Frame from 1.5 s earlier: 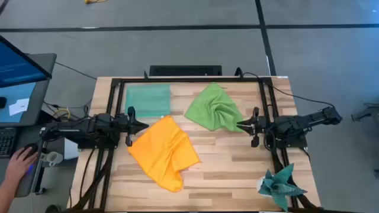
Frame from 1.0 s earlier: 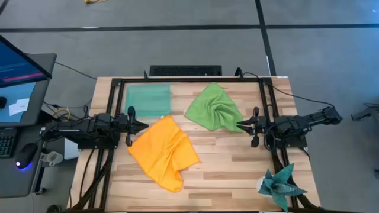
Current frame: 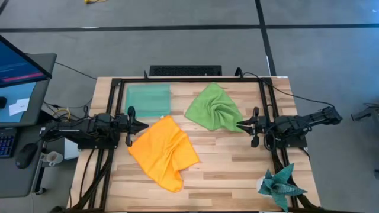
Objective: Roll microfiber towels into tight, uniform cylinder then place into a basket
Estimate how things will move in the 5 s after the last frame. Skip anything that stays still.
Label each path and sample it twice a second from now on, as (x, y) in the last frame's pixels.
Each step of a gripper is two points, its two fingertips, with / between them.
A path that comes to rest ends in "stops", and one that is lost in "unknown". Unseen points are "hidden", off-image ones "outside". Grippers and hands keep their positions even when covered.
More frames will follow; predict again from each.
robot's right gripper: (236, 126)/(237, 123) (236, 126)/(237, 123) (236, 126)/(237, 123) (236, 126)/(237, 123) (236, 126)/(237, 123) (236, 126)/(237, 123) (242, 119)/(242, 116) (244, 117)/(244, 114) (238, 124)/(238, 116) (223, 131)/(223, 121) (206, 143)/(206, 134)

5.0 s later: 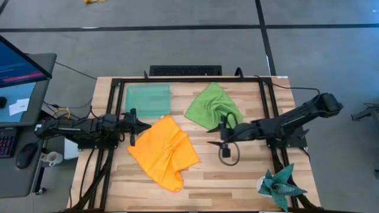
robot's left gripper: (152, 126)/(152, 126) (152, 128)/(152, 128) (152, 128)/(152, 128) (152, 127)/(152, 127) (152, 126)/(152, 126) (152, 127)/(152, 128) (152, 124)/(152, 129) (154, 128)/(154, 133) (159, 140)/(159, 145) (168, 157)/(168, 162) (163, 155)/(163, 158)
robot's right gripper: (206, 143)/(206, 134) (198, 160)/(195, 150) (198, 165)/(195, 157) (198, 165)/(195, 157) (195, 161)/(193, 155) (198, 153)/(198, 153) (204, 146)/(204, 146) stops

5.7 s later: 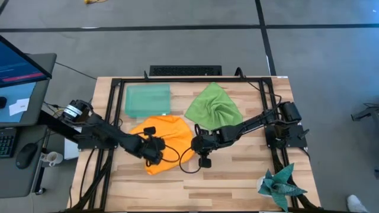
orange microfiber towel: (162, 143) (161, 143) (161, 143) (161, 143) (161, 143) (161, 143) (162, 145) (169, 152) (175, 160) (176, 159) (175, 156)
robot's left gripper: (161, 143)/(161, 146) (159, 167)/(160, 170) (158, 173)/(158, 174) (158, 176)/(158, 181) (156, 174)/(155, 180) (154, 172)/(154, 177) (157, 178)/(157, 178) (158, 189)/(158, 189) (151, 196)/(151, 196) (152, 178)/(152, 178) (153, 160)/(153, 160)
robot's right gripper: (195, 152)/(195, 152) (194, 149)/(194, 149) (195, 148)/(195, 148) (195, 148)/(195, 148) (195, 148)/(195, 148) (195, 148)/(195, 148) (202, 153)/(202, 153) (209, 171)/(209, 170) (216, 184)/(216, 184) (202, 162)/(202, 161) (198, 147)/(198, 146)

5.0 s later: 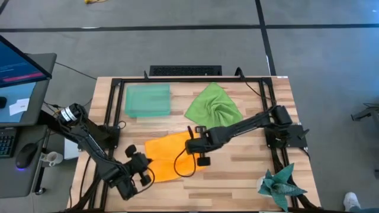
robot's left gripper: (153, 160)/(153, 160) (147, 152)/(147, 152) (145, 149)/(145, 149) (145, 145)/(145, 145) (144, 147)/(145, 148) (144, 147)/(147, 150) (152, 154)/(154, 157) (153, 155)/(155, 158) (160, 161)/(161, 165) (158, 167)/(160, 171) (166, 161)/(168, 165)
robot's right gripper: (198, 147)/(198, 146) (197, 134)/(197, 134) (195, 129)/(195, 128) (194, 126)/(194, 126) (194, 126)/(194, 126) (193, 126)/(193, 125) (193, 126)/(195, 122) (203, 125)/(204, 119) (197, 146)/(197, 141) (193, 150)/(192, 144) (196, 133)/(196, 128)

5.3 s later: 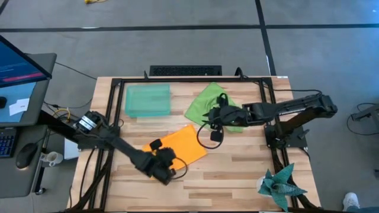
orange microfiber towel: (174, 151) (175, 151) (166, 163) (157, 167) (153, 167) (152, 166) (157, 162) (163, 158) stops
robot's left gripper: (172, 153)/(174, 156) (179, 158)/(180, 161) (169, 173)/(169, 176) (148, 175)/(148, 180) (138, 157)/(138, 159) (140, 153)/(140, 153) (151, 143)/(151, 143) (165, 139)/(165, 139) (154, 145)/(154, 145) (148, 145)/(148, 145) (146, 142)/(146, 142)
robot's right gripper: (202, 121)/(203, 116) (203, 124)/(204, 119) (202, 123)/(203, 118) (206, 125)/(207, 120) (206, 125)/(207, 120) (205, 124)/(206, 119) (203, 121)/(205, 116) (201, 132)/(203, 127) (182, 140)/(182, 135) (171, 147)/(171, 146) (169, 145)/(169, 145)

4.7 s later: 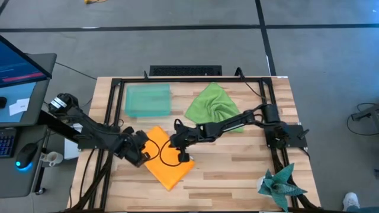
orange microfiber towel: (163, 158) (164, 158) (166, 156) (173, 156) (178, 159) stops
robot's left gripper: (146, 143)/(146, 143) (147, 140)/(147, 140) (147, 139)/(147, 139) (150, 139)/(150, 139) (152, 140)/(152, 140) (155, 139)/(157, 142) (162, 143)/(164, 148) (170, 163)/(169, 169) (166, 172)/(165, 178) (168, 182)/(165, 190) (169, 184)/(166, 192)
robot's right gripper: (168, 148)/(168, 147) (169, 145)/(169, 145) (175, 145)/(175, 145) (186, 152)/(186, 151) (189, 149)/(190, 148) (197, 140)/(198, 139) (205, 150)/(205, 149) (203, 164)/(203, 163) (202, 162)/(201, 159) (204, 173)/(201, 167) (204, 177)/(201, 169)

